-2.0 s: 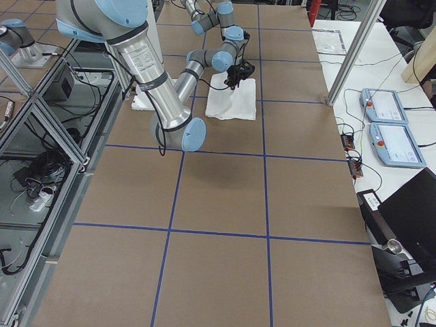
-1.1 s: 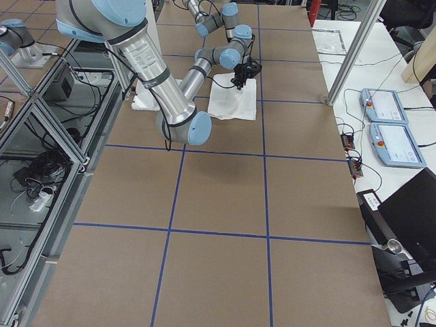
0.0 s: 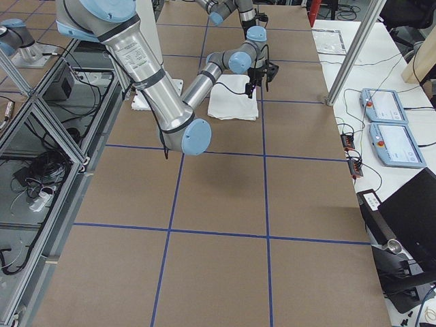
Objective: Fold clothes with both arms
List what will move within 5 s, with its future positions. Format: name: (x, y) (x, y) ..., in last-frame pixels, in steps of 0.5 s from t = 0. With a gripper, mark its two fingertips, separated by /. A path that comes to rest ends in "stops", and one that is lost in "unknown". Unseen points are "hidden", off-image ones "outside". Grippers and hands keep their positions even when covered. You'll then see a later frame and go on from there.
robot's left gripper: (251, 49)/(257, 53) (261, 22)/(263, 27) outside/(259, 5) outside outside outside outside stops
robot's right gripper: (258, 87)/(250, 98) (276, 115)/(274, 129) (272, 153)/(276, 172) (255, 181)/(262, 203) (247, 193)/(252, 216) (241, 201)/(244, 225) (241, 202)/(243, 225) (234, 208)/(234, 232) (229, 212)/(228, 236) (229, 213)/(228, 237) (234, 212)/(234, 236)

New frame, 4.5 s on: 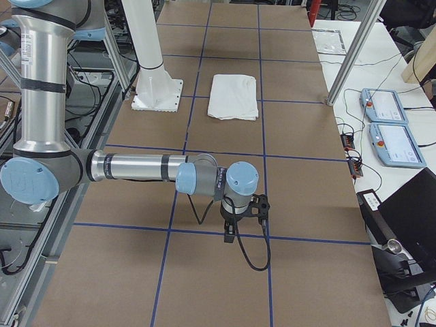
robot's right gripper: (229, 213)/(228, 237) (234, 212)/(234, 236) (240, 210)/(240, 234) stops

